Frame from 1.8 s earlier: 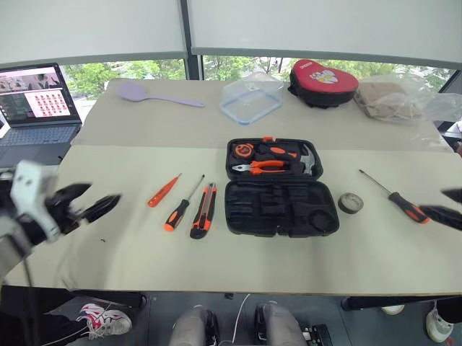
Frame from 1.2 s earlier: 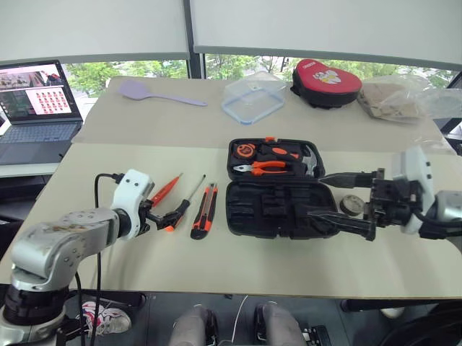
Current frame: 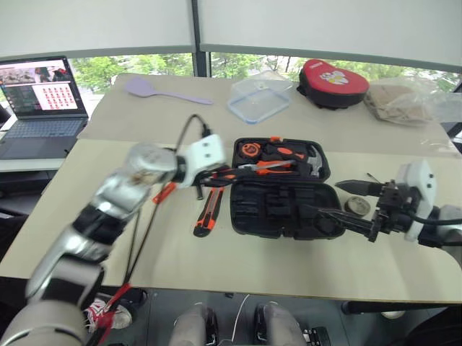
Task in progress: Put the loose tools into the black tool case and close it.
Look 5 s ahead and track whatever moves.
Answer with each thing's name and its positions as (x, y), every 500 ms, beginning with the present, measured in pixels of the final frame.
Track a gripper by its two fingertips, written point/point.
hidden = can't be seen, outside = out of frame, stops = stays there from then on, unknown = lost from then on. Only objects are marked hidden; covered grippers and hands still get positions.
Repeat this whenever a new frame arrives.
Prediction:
small black and orange screwdriver: (245, 171) (269, 186) (271, 187) (273, 187) (274, 187) (275, 187) (275, 187) (271, 184) stops
left gripper: (231, 170)/(234, 178) (250, 183)/(251, 190) (254, 179)/(256, 186) (260, 180)/(261, 185) (266, 182)/(266, 186) (270, 182)/(271, 186) (274, 185)/(275, 190) (268, 182)/(269, 187) (271, 182)/(272, 186) (261, 178)/(262, 185) (220, 175)/(222, 196)
right gripper: (335, 185)/(318, 210) (347, 189)/(327, 214) (349, 188)/(328, 212) (348, 189)/(327, 213) (347, 191)/(325, 214) (346, 191)/(324, 214) (345, 189)/(323, 212) (346, 193)/(323, 216) (345, 192)/(323, 215) (347, 195)/(325, 217) (405, 208)/(379, 224)

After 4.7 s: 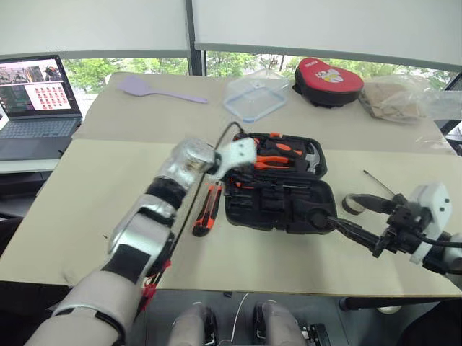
large black and orange screwdriver: (403, 202) (403, 202) (400, 200) (396, 198) (360, 174) (297, 190) (289, 190) (290, 192) stops
left gripper: (253, 175)/(254, 184) (199, 175)/(200, 205) (209, 185)/(209, 221) (206, 188)/(209, 225) (206, 190)/(208, 230) (211, 186)/(209, 222) (212, 184)/(212, 220) (210, 182)/(212, 218) (210, 180)/(211, 216) (209, 179)/(211, 214) (168, 192)/(179, 219)
right gripper: (349, 197)/(327, 218) (442, 215)/(413, 228) (435, 203)/(406, 213) (413, 215)/(393, 220) (386, 185)/(373, 196) (323, 187)/(323, 200) (315, 185)/(315, 198) (306, 186)/(305, 196) (295, 186)/(295, 194) (284, 187)/(284, 192) (285, 180)/(283, 193)

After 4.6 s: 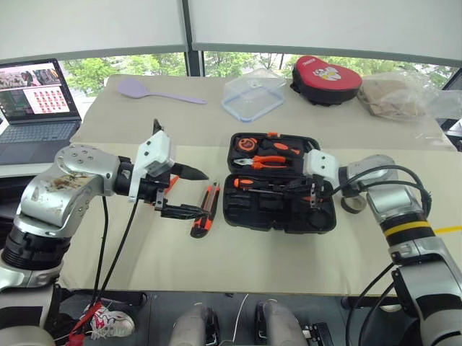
orange voltage tester pen: (165, 190) (165, 190) (166, 189) (168, 188) (168, 188) (188, 178) (226, 173) (250, 188) (264, 197) stops
left gripper: (209, 178)/(210, 214) (157, 195)/(172, 221) (119, 204)/(144, 222) (135, 187)/(158, 205) (155, 185)/(170, 197) (180, 177)/(185, 184) (216, 169)/(218, 178) (239, 183)/(240, 191) (254, 189)/(253, 200) (255, 180)/(251, 199) (256, 181)/(257, 185)
right gripper: (284, 187)/(283, 192) (285, 179)/(283, 194) (285, 172)/(282, 197) (279, 172)/(275, 206) (273, 180)/(267, 214) (285, 190)/(277, 222) (306, 204)/(296, 233) (312, 201)/(299, 230) (315, 199)/(298, 228) (314, 198)/(297, 226) (314, 195)/(298, 224)

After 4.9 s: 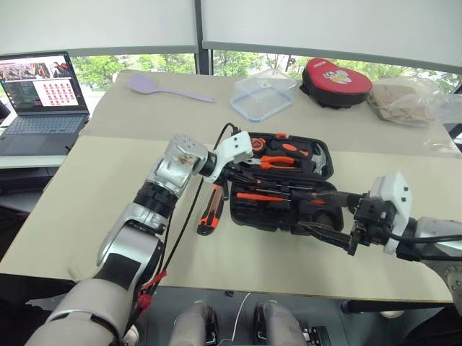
orange voltage tester pen: (261, 197) (260, 197) (260, 197) (259, 197) (259, 197) (258, 197) (258, 197) (258, 197) (263, 200) (270, 201) (270, 201)
orange and black utility knife: (211, 209) (211, 209) (211, 209) (211, 209) (211, 209) (211, 209) (211, 209) (211, 209) (209, 206) (228, 162) (278, 209)
left gripper: (256, 180)/(257, 184) (255, 187)/(256, 192) (254, 195)/(256, 200) (252, 194)/(253, 198) (249, 191)/(250, 196) (221, 182)/(230, 195) (212, 193)/(225, 208) (206, 203)/(222, 219) (204, 207)/(214, 215) (216, 160)/(219, 177) (262, 202)/(260, 216)
right gripper: (314, 195)/(298, 224) (313, 195)/(297, 223) (313, 195)/(295, 223) (311, 196)/(294, 224) (310, 197)/(293, 225) (307, 198)/(292, 227) (302, 200)/(290, 232) (297, 203)/(288, 236) (301, 200)/(289, 232) (315, 212)/(305, 244) (323, 214)/(308, 244)

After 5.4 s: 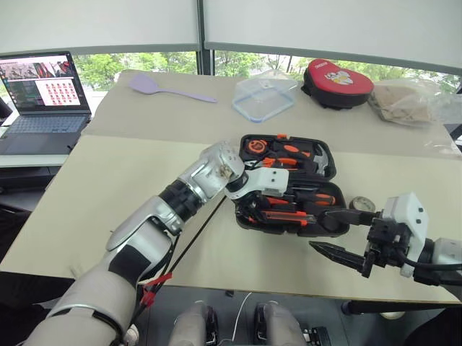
left gripper: (264, 210)/(263, 221) (274, 196)/(269, 226) (275, 206)/(275, 212) (278, 207)/(278, 212) (280, 209)/(279, 214) (281, 212)/(280, 217) (279, 213)/(279, 218) (234, 204)/(233, 227) (199, 197)/(198, 234) (197, 196)/(197, 232) (195, 195)/(195, 232)
right gripper: (324, 213)/(309, 242) (325, 210)/(309, 239) (323, 207)/(307, 235) (323, 207)/(306, 236) (323, 208)/(306, 236) (323, 209)/(307, 237) (324, 213)/(308, 241) (360, 208)/(342, 233) (380, 204)/(364, 228) (367, 198)/(352, 224) (359, 200)/(348, 213)

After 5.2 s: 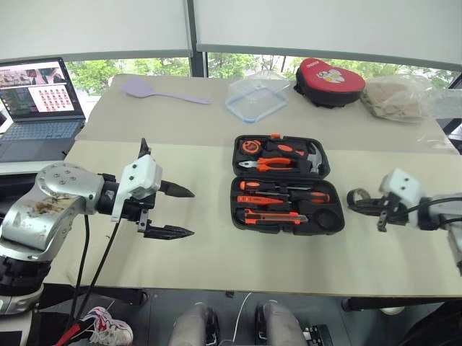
small black and orange screwdriver: (273, 187) (273, 187) (273, 187) (273, 187) (273, 187) (266, 200) (260, 213) (259, 217) (258, 228) stops
large black and orange screwdriver: (297, 197) (297, 197) (297, 197) (297, 197) (297, 197) (292, 210) (287, 223) (286, 227) (285, 239) stops
orange voltage tester pen: (263, 200) (263, 200) (263, 200) (263, 200) (263, 200) (256, 215) (250, 229) (249, 234) (247, 247) stops
orange and black utility knife: (272, 217) (272, 217) (272, 217) (272, 217) (272, 217) (266, 233) (261, 249) (260, 255) (258, 269) stops
roll of black tape: (359, 200) (329, 215) (329, 219) (330, 220) (328, 218) (324, 234) (320, 250) (321, 255) (322, 268) stops
black tool case: (287, 186) (287, 186) (287, 186) (287, 186) (287, 186) (280, 199) (274, 212) (274, 216) (274, 227) stops
left gripper: (195, 195)/(194, 233) (199, 201)/(197, 238) (200, 195)/(200, 229) (210, 182)/(215, 200) (232, 191)/(232, 194) (214, 212)/(214, 215) (196, 234)/(197, 236) (211, 224)/(211, 227) (210, 247)/(210, 252) (208, 202)/(217, 207) (206, 166)/(222, 172)
right gripper: (357, 202)/(348, 207) (331, 216)/(321, 226) (334, 208)/(330, 224) (365, 182)/(356, 191) (338, 189)/(338, 192) (342, 213)/(342, 216) (346, 238)/(346, 240) (340, 219)/(340, 222) (334, 239)/(334, 244) (338, 192)/(325, 199) (339, 159)/(316, 169)

